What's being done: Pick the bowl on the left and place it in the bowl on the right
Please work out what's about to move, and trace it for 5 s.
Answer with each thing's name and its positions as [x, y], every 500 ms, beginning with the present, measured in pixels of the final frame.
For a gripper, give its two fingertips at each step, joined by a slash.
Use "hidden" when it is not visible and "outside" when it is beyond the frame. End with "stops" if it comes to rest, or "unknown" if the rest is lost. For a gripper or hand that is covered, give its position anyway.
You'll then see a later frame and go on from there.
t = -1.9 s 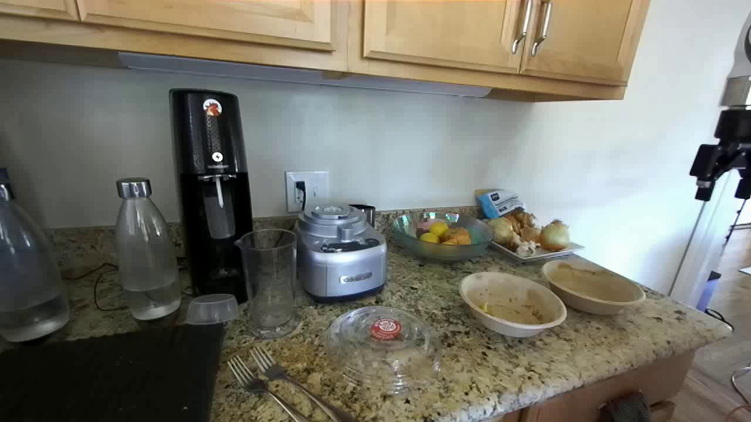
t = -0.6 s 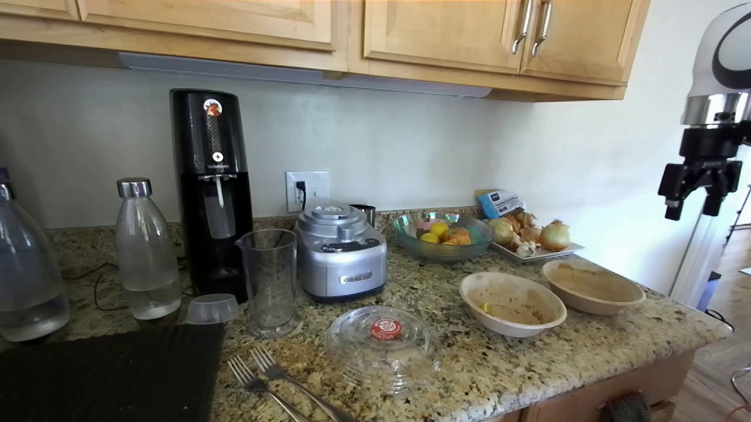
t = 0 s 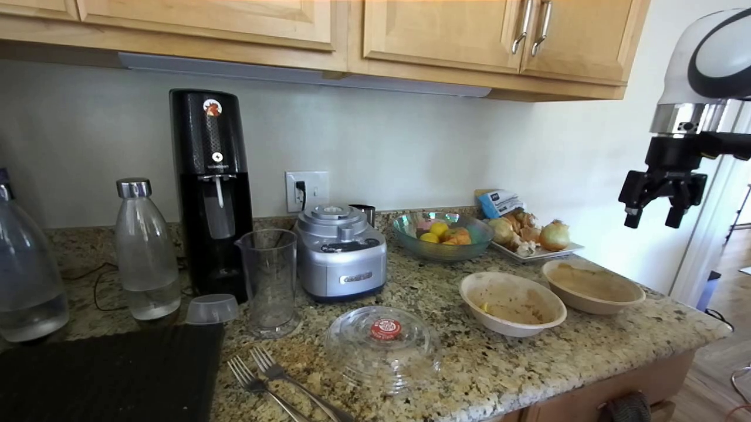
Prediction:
beige bowl with food scraps: [513, 304] [513, 304] [513, 304] [513, 304] [513, 304] [513, 304] [513, 304] [511, 303] [507, 301] [500, 298] [488, 279]
gripper: [669, 226]/[631, 227] [664, 233]/[625, 231] [628, 266]/[583, 257] [617, 280]/[571, 269] [616, 290]/[570, 280] [594, 309]/[548, 294] [580, 315]/[538, 298] [562, 316]/[542, 307] [549, 309]/[544, 307] [540, 304]/[538, 303] [528, 286]/[527, 285]

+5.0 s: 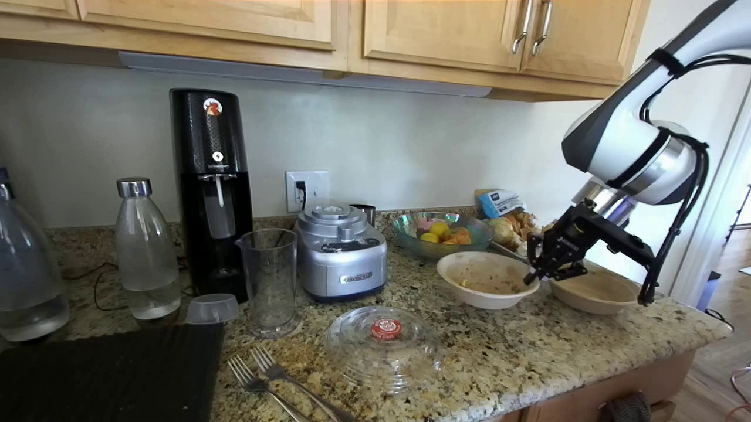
beige bowl with food scraps: [488, 279] [492, 254] [500, 245] [512, 246] [525, 245] [544, 241] [563, 242] [581, 254] [597, 268] [602, 280] [602, 278]
gripper: [528, 286]/[527, 285] [525, 261]/[524, 260] [550, 252]/[549, 251] [559, 254]/[558, 252] [560, 253]/[558, 252] [578, 248]/[576, 248] [606, 247]/[605, 246] [627, 259]/[626, 258] [640, 278]/[638, 277] [648, 289]/[647, 288] [644, 286]/[643, 285]

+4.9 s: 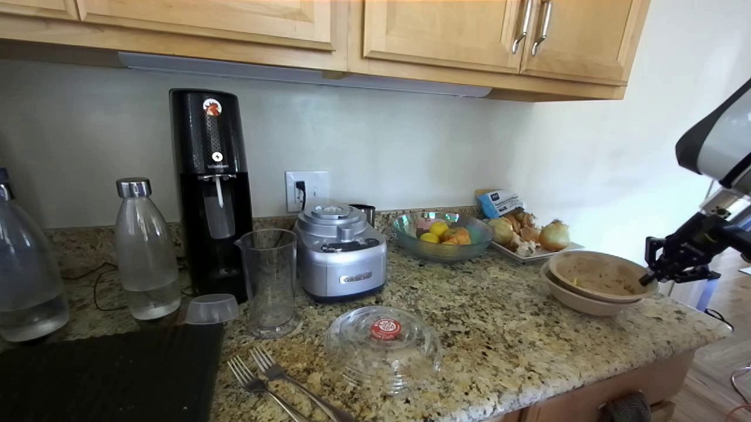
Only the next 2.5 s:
gripper: [646, 287]/[644, 286] [635, 287]/[633, 286] [634, 293]/[629, 290] [641, 283]/[618, 270] [650, 270]/[615, 252] [673, 274]/[634, 261]

